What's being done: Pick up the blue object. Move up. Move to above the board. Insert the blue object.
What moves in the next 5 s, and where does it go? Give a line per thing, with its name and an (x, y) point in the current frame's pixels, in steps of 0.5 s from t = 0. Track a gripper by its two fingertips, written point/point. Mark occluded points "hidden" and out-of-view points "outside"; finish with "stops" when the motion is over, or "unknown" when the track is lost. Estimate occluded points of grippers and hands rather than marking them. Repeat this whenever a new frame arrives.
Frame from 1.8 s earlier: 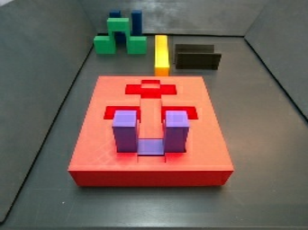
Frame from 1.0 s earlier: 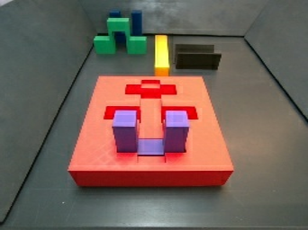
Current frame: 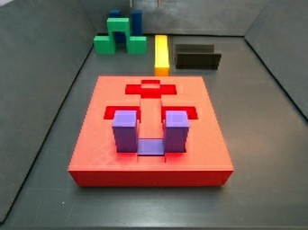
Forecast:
blue U-shaped block: (126, 27) (126, 27) (126, 27) (126, 27) (127, 27) (128, 26) (127, 26) (127, 20) (127, 12) hidden hidden
gripper: (158, 8)/(132, 6) (152, 11)/(127, 9) (152, 18)/(128, 16) (152, 21)/(128, 19) (147, 22)/(132, 20) (144, 22)/(133, 21) (143, 21)/(132, 20) (144, 19)/(133, 18) (144, 2)/(132, 1) outside outside

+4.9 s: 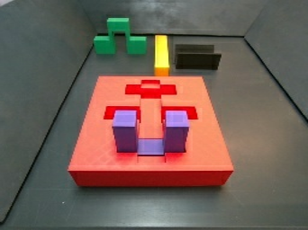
blue U-shaped block: hidden hidden hidden hidden (139, 11) (148, 32) (156, 54) (148, 63) (147, 68) (152, 68) (155, 66)
gripper: outside outside outside outside outside (194, 27)/(170, 26) (189, 44)/(166, 44) (178, 56)/(157, 55) (180, 60)/(159, 59) (181, 59)/(161, 59) (184, 57)/(164, 57)

